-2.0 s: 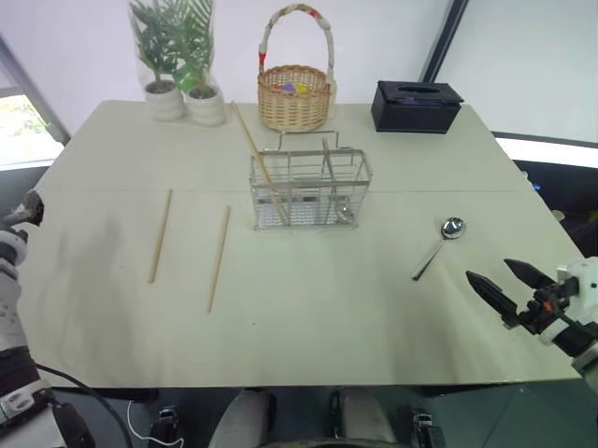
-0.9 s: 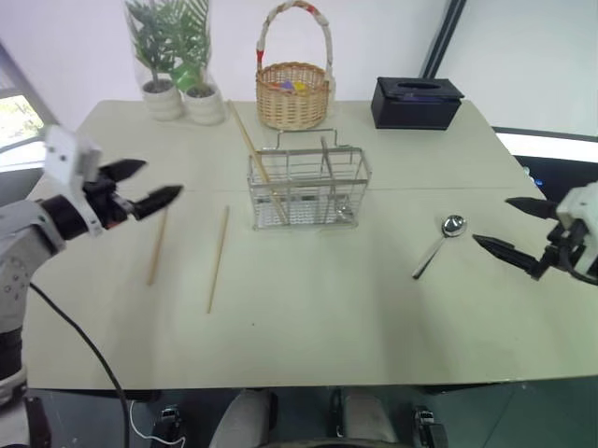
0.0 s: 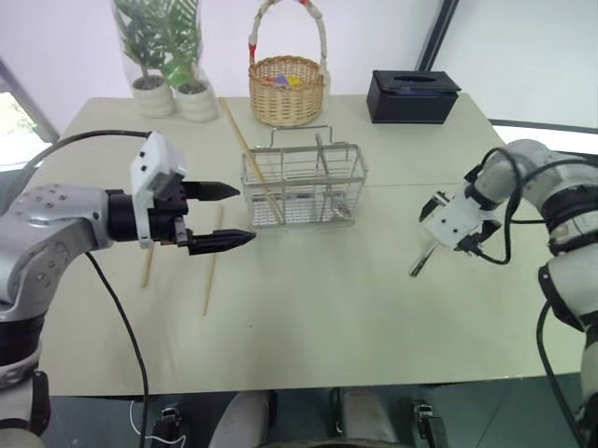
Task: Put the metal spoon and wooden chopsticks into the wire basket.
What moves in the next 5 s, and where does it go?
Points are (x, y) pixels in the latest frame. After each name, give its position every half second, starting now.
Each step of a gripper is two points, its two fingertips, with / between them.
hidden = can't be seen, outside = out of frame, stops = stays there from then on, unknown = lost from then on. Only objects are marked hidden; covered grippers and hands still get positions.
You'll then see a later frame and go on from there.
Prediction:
metal spoon: (440, 247) (429, 242) (423, 239) (418, 235) (414, 147) (363, 54) (337, 124) (328, 172) (330, 174) (333, 174) (336, 174)
left gripper: (240, 192)/(256, 235) (235, 188)/(254, 231) (235, 167)/(257, 210) (237, 158)/(260, 199) (223, 142)/(249, 183) (218, 122)/(246, 160) (213, 122)/(242, 161) (172, 113)/(207, 140) (120, 114)/(161, 123) (135, 161)/(170, 168) (149, 207)/(179, 212)
right gripper: (455, 245)/(420, 220) (450, 241)/(412, 217) (436, 233)/(421, 223) (427, 231)/(421, 225) (414, 152)/(413, 147) (349, 73)/(355, 69) (322, 136)/(336, 130) (343, 147)/(368, 127) (386, 148)/(408, 113) (380, 184)/(399, 150) (374, 219)/(391, 186)

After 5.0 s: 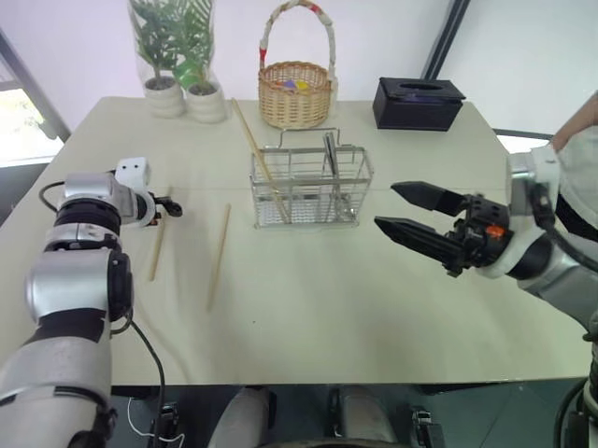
wooden chopstick: (161, 233) (154, 190) (150, 105) (219, 89) (265, 100) (274, 147) (276, 147) (273, 147) (278, 147) stops
wooden chopstick: (219, 258) (219, 258) (219, 258) (219, 258) (219, 258) (219, 258) (219, 258) (219, 257) (222, 256) (223, 253) (160, 120)
left gripper: (149, 207)/(179, 212) (145, 170)/(160, 172) (143, 91)/(149, 92) (214, 73)/(220, 73) (254, 68)/(268, 69) (218, 78)/(258, 79) (167, 144)/(202, 155) (208, 209)/(235, 218) (220, 216)/(235, 220) (228, 220)/(235, 220) (142, 84)/(149, 84)
right gripper: (374, 219)/(391, 186) (377, 217)/(394, 184) (380, 213)/(398, 182) (381, 211)/(401, 183) (384, 205)/(405, 181) (385, 199)/(406, 176) (374, 203)/(395, 179) (369, 203)/(390, 180) (372, 203)/(394, 181) stops

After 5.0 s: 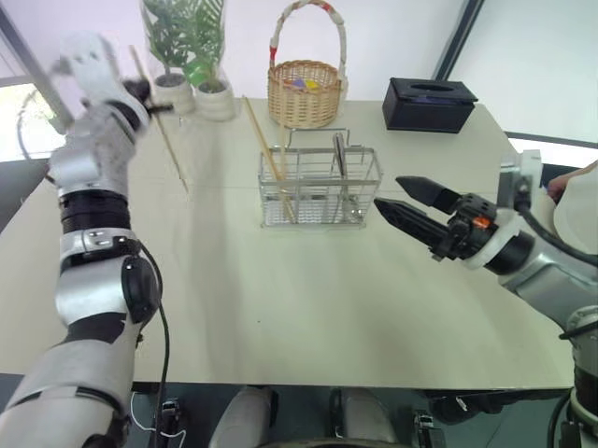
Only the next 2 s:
wooden chopstick: (160, 120) (234, 62) (279, 117) (278, 133) (277, 149)
left gripper: (142, 84)/(149, 84) (202, 0)/(208, 0) (272, 72)/(278, 73) (215, 108)/(234, 125) (158, 144)/(190, 176)
right gripper: (374, 200)/(395, 178) (377, 205)/(398, 185) (384, 204)/(408, 187) (410, 215)/(434, 191) (436, 225)/(460, 195)

